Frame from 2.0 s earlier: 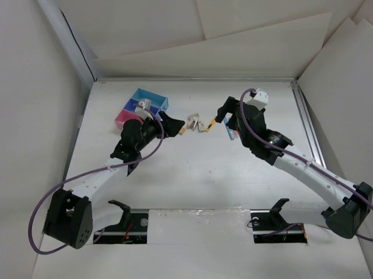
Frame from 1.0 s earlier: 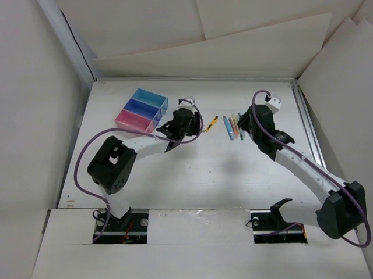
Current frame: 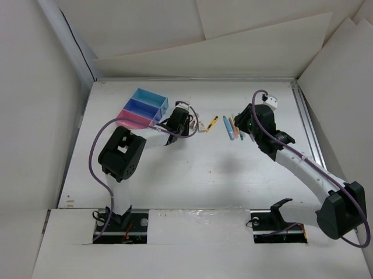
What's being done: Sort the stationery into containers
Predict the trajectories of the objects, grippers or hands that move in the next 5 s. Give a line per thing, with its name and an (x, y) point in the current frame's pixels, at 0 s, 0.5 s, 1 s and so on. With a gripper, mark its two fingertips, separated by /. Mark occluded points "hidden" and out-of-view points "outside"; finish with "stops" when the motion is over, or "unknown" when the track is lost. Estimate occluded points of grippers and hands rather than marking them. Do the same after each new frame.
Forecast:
left gripper: (178, 129)/(185, 133) (179, 129)/(184, 133) (164, 124)/(170, 127) (142, 122)/(148, 125) (146, 123)/(153, 127) (183, 121)/(190, 125) (189, 123)/(198, 127) (189, 123)/(195, 126) (181, 124)/(188, 127) (140, 126)/(147, 129) (134, 123)/(141, 127)

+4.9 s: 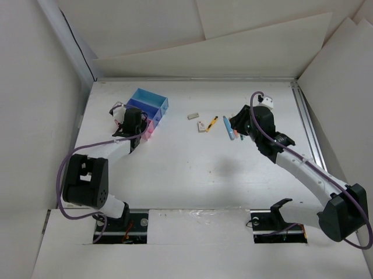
grey-white eraser: (193, 116) (193, 116) (193, 116) (193, 116) hidden hidden hidden hidden hidden (140, 124) (140, 124)
left gripper: (134, 123)/(140, 127) (132, 122)/(142, 127) (145, 117)/(152, 122) (189, 109)/(194, 116) (191, 112)/(194, 118) (189, 113)/(191, 119) (168, 108)/(170, 113) (139, 121)/(141, 126) (138, 120)/(141, 127) (177, 116)/(181, 123) (196, 123)/(205, 127)

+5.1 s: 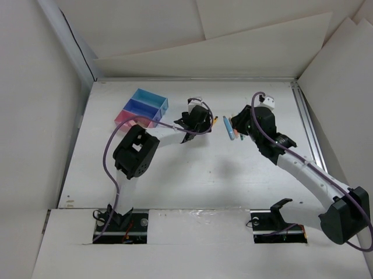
yellow utility knife: (212, 124) (212, 124) (212, 124) (212, 124) (212, 124) (212, 124) (212, 124) (212, 124) (212, 124) hidden (173, 103)
left gripper: (198, 126)/(208, 128) (196, 125)/(203, 127) (185, 121)/(191, 123) (145, 120)/(151, 122) (138, 125)/(145, 128) (162, 118)/(167, 123) (201, 120)/(208, 123) (208, 122)/(215, 125) (210, 123)/(214, 125) (204, 119)/(207, 121) (171, 104)/(175, 103)

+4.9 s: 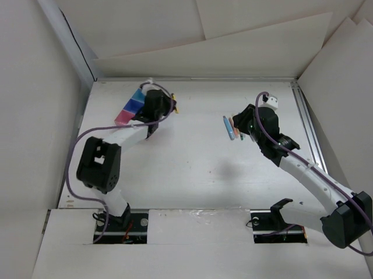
yellow utility knife: (175, 103) (165, 103) (155, 103) (145, 102) (148, 99) (153, 103) stops
left gripper: (173, 104)/(177, 103) (163, 104)/(166, 103) (153, 103)/(156, 102) (142, 103)/(146, 101) (146, 101)/(149, 98) (147, 101)/(152, 93) (204, 118)/(209, 120) (227, 128)/(235, 129) stops
right gripper: (233, 120)/(237, 127) (232, 120)/(236, 127) (232, 120)/(236, 127) (231, 120)/(235, 127) (231, 120)/(235, 127) (231, 120)/(235, 127) (244, 117)/(246, 126) (254, 114)/(256, 125) (254, 114)/(255, 125) (250, 115)/(252, 126) (249, 115)/(251, 126)

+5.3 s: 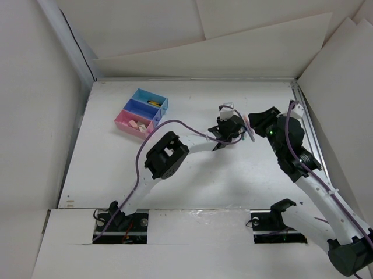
left gripper: (229, 129)/(237, 128) (227, 129)/(235, 129) (226, 130)/(233, 129) (219, 126)/(224, 125) (178, 108)/(182, 106) (152, 98)/(156, 95) (150, 101)/(154, 97) (147, 103)/(153, 98) (175, 109)/(179, 106) (197, 135)/(200, 132) (199, 141)/(201, 138)
right gripper: (248, 115)/(251, 126) (248, 115)/(251, 126) (249, 115)/(251, 126) (249, 115)/(250, 126) (247, 116)/(249, 127) (246, 116)/(248, 127) (245, 117)/(247, 128) (243, 117)/(246, 128) (239, 121)/(242, 130) (237, 127)/(242, 133) (235, 129)/(241, 135)

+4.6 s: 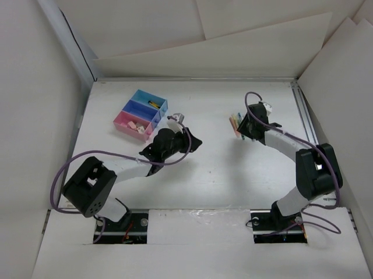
orange highlighter: (234, 127) (234, 127) (234, 127) (233, 127) (233, 128) (228, 128) (221, 129) (219, 129) (211, 127) (202, 133) (196, 136)
yellow highlighter: (236, 124) (236, 124) (236, 124) (236, 124) hidden hidden (221, 120) hidden hidden hidden (221, 118)
left gripper: (200, 144)/(202, 141) (198, 140)/(201, 137) (198, 139)/(200, 136) (197, 139)/(199, 137) (197, 140)/(199, 137) (193, 139)/(196, 135) (189, 137)/(191, 133) (188, 138)/(190, 135) (193, 140)/(196, 137) (195, 136)/(199, 131) (196, 133)/(200, 128)
right gripper: (237, 129)/(242, 134) (234, 130)/(241, 135) (232, 129)/(240, 134) (233, 130)/(240, 133) (232, 129)/(239, 132) (226, 132)/(233, 134) (219, 135)/(226, 137) (216, 135)/(222, 136) (211, 135)/(214, 137) (203, 141)/(206, 141) (196, 145)/(201, 146)

